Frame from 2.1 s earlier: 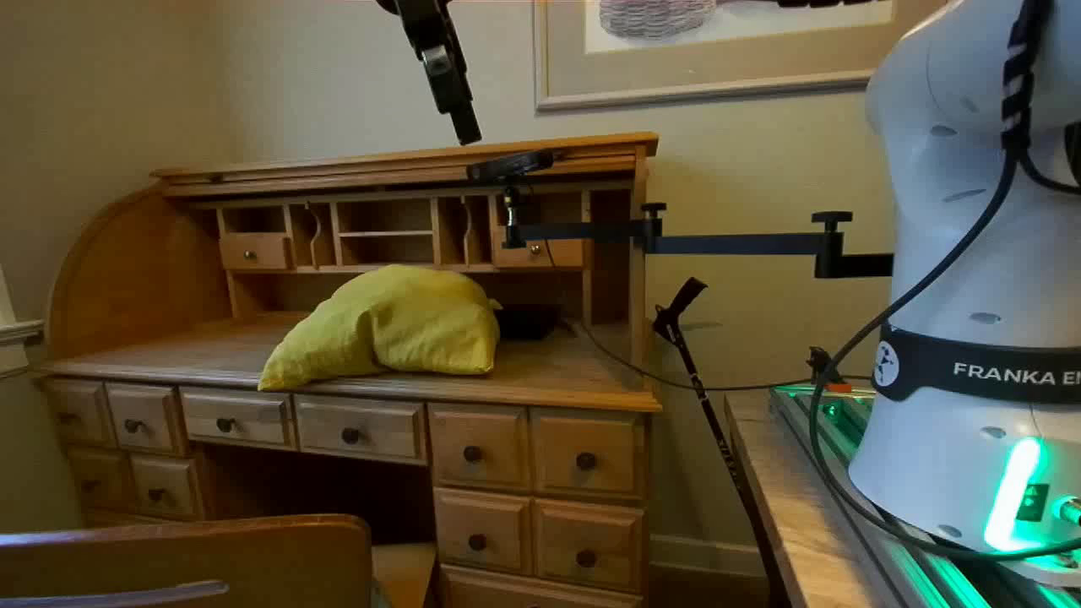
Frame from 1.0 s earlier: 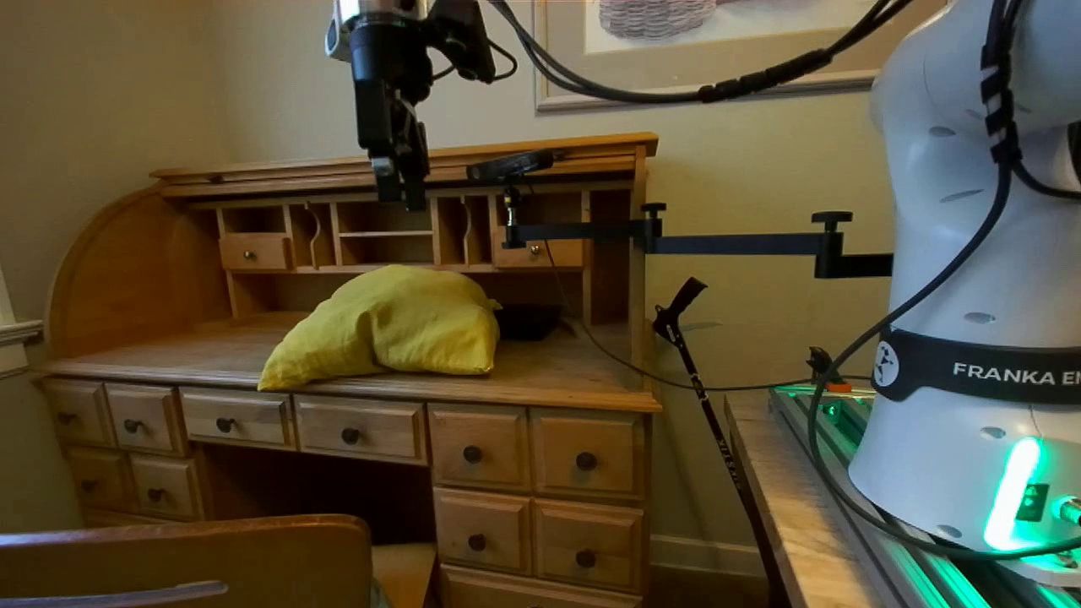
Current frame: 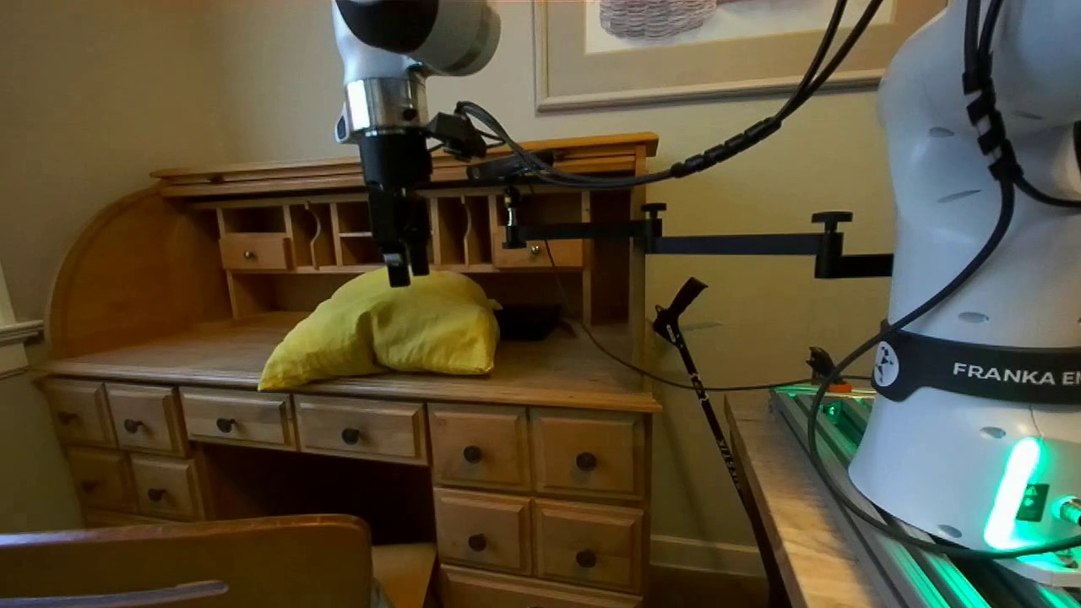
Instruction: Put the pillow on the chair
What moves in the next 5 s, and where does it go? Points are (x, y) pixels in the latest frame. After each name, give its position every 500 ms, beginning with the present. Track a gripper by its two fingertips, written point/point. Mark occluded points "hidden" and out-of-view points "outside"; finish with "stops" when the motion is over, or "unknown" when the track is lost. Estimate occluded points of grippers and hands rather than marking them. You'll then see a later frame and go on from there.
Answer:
yellow pillow: (389, 328) (389, 328) (389, 328) (389, 328) (389, 328) (389, 329) (388, 330) (380, 336) (369, 344) (353, 351) (336, 359)
gripper: (421, 275)/(402, 286) (413, 304)/(396, 322) (401, 305)/(387, 334) (405, 311)/(391, 341) (422, 306)/(406, 340) (418, 327)/(400, 359) (410, 341)/(402, 356) (391, 357)/(390, 359) (369, 365)/(368, 366) (347, 375)/(346, 376) (315, 373)/(315, 375)

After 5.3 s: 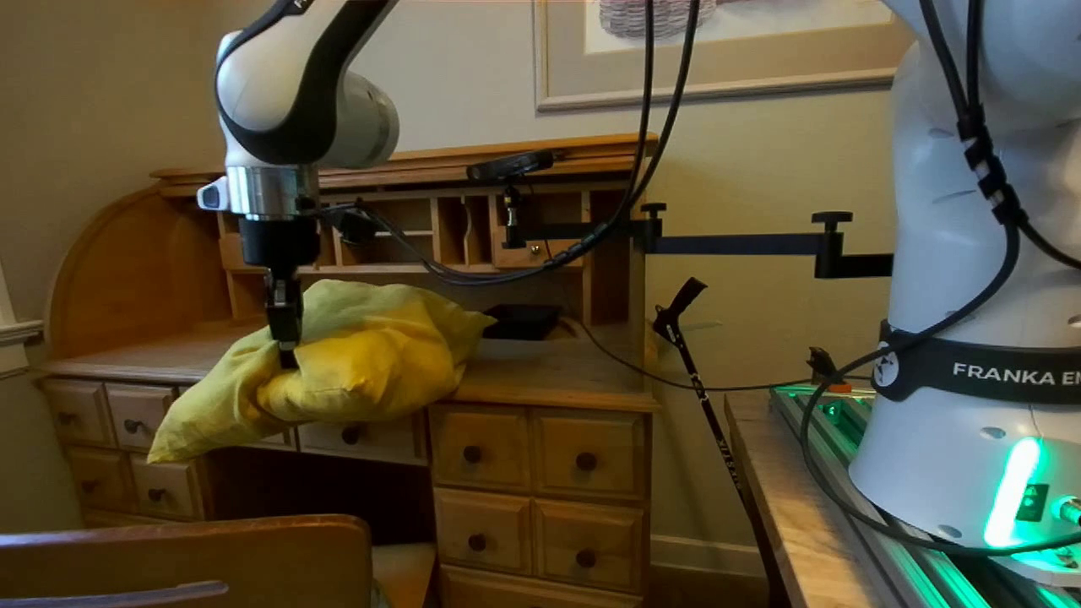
yellow pillow: (328, 363) (298, 402) (269, 442) (243, 475) (236, 469) (229, 482) (229, 524) (244, 554) (263, 573) (274, 591) (274, 591)
gripper: (294, 364)/(294, 366) (252, 354)/(252, 355) (224, 347)/(224, 348) (232, 352)/(232, 353) (233, 341)/(232, 342) (222, 345)/(220, 346) (205, 430)/(202, 431) (209, 483)/(205, 485) (235, 514)/(227, 519) (243, 484)/(203, 508) (239, 381)/(171, 412)

